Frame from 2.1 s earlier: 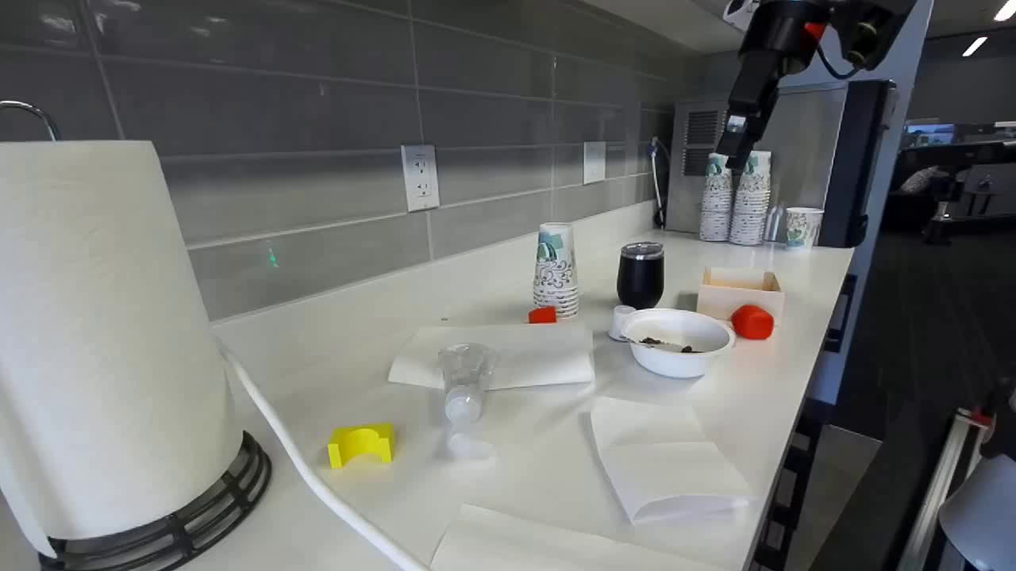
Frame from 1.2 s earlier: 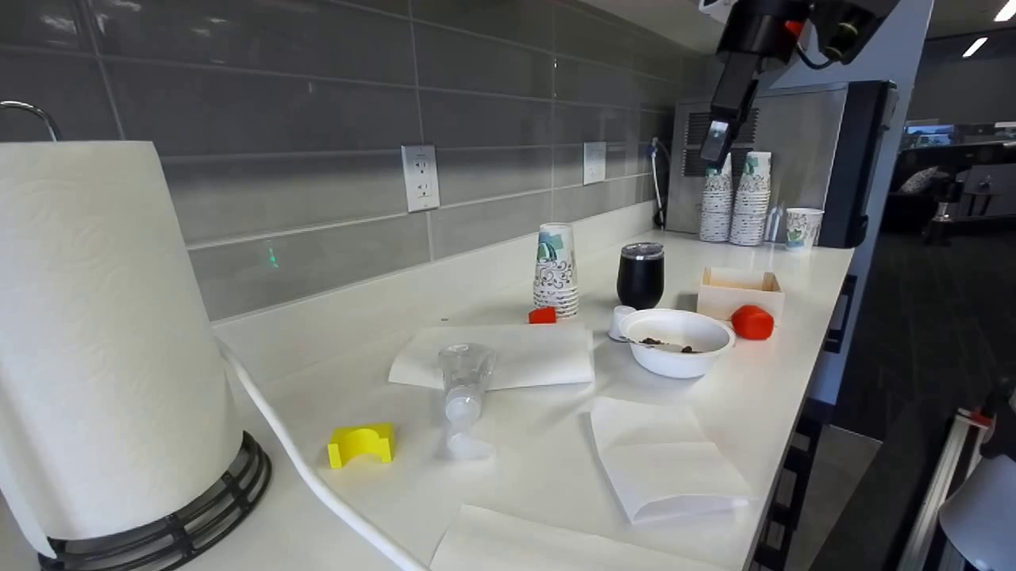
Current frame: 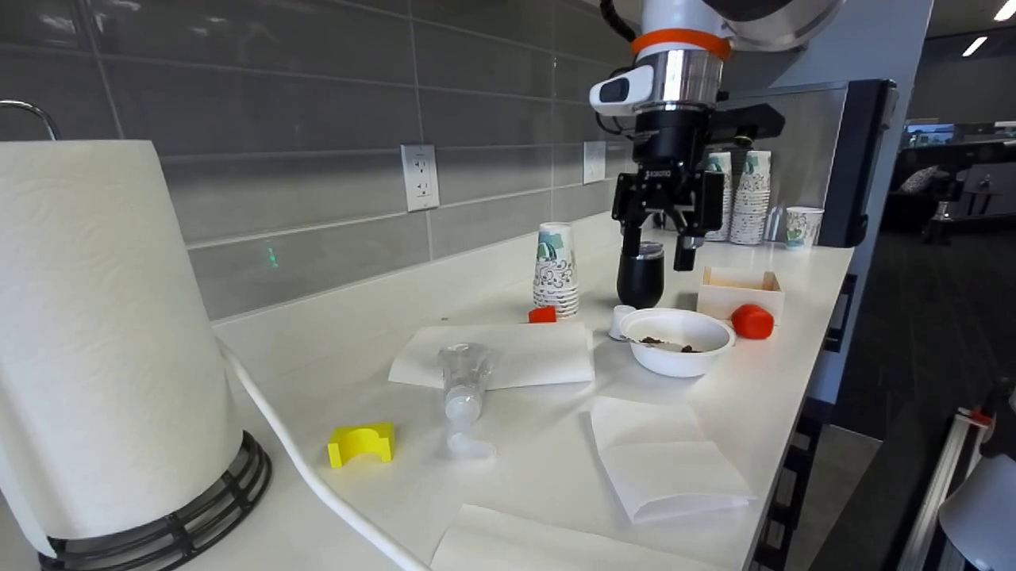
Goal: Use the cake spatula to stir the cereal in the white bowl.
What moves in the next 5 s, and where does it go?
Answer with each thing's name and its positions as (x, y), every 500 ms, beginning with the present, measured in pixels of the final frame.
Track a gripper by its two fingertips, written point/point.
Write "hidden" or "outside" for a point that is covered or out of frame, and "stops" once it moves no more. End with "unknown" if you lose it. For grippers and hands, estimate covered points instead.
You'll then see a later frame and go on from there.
metal cake spatula: (652, 343) (652, 343) (652, 343) (652, 343) (655, 340) (664, 331) (666, 322) (680, 309) (666, 323) (659, 325) (654, 325)
gripper: (632, 257)/(681, 270) (621, 308)/(687, 319) (618, 335)/(687, 346) (620, 353)/(671, 363) (632, 360)/(644, 363) (633, 352)/(634, 353) (631, 336)/(633, 336) (653, 312)/(655, 313) (638, 313)/(640, 313) (605, 313)/(607, 313) (604, 306)/(606, 306)

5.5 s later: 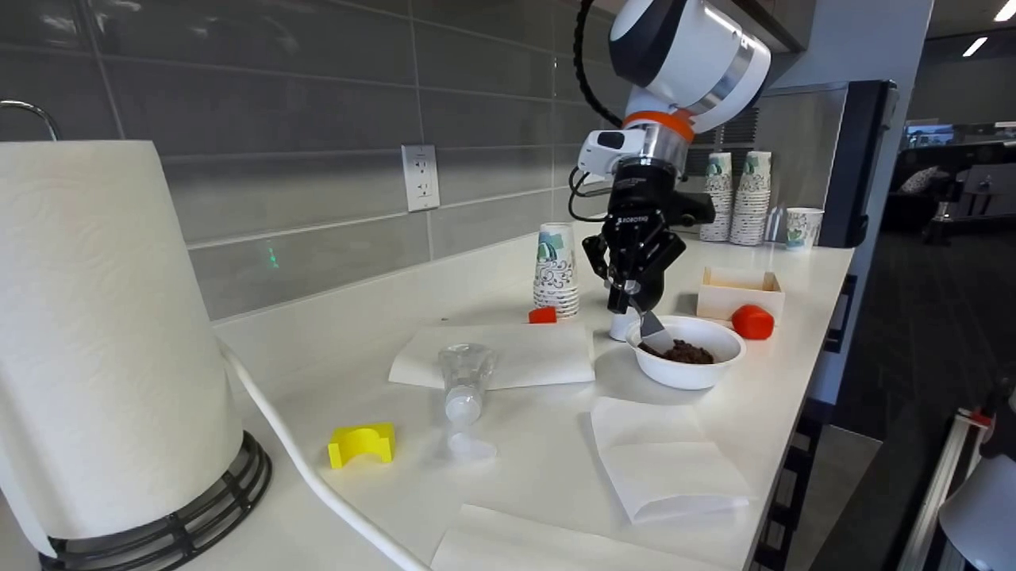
metal cake spatula: (649, 325) (648, 328) (637, 323) (641, 317) (653, 324) (648, 333) (633, 325) (635, 322) (634, 322) (615, 318) (597, 314)
white bowl of cereal: (687, 352) (688, 353) (686, 353) (681, 350) (681, 349) (679, 352) (671, 350) (668, 348) (664, 349) (654, 350) (643, 351)
gripper: (617, 312)/(619, 313) (616, 313)/(618, 313) (600, 306)/(602, 306) (609, 308)/(610, 308) (620, 316)/(622, 316) (610, 317)/(612, 317) (595, 308)/(597, 308) (599, 307)/(601, 307) (610, 311)/(612, 311) (586, 303)/(588, 303) (565, 300)/(566, 301)

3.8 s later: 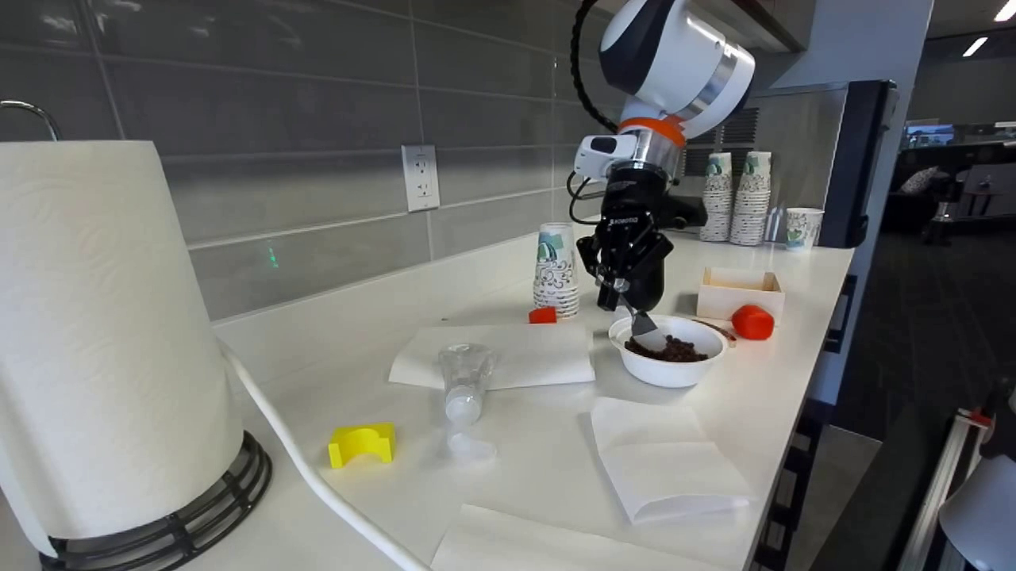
metal cake spatula: (641, 324) (623, 320) (604, 316) (604, 319) (617, 327) (617, 330) (609, 324) (614, 321) (613, 328) (612, 336) (619, 341)
white bowl of cereal: (668, 349) (658, 350) (647, 350) (644, 351) (647, 353) (645, 352) (642, 351) (642, 350) (644, 349) stops
gripper: (607, 309)/(609, 310) (599, 306)/(601, 306) (570, 302)/(572, 302) (566, 301)/(567, 302) (576, 310)/(577, 310) (572, 314)/(573, 314) (573, 307)/(575, 308) (583, 312)/(585, 313) (569, 322)/(571, 323) (561, 341)/(562, 341) (562, 353)/(572, 357)

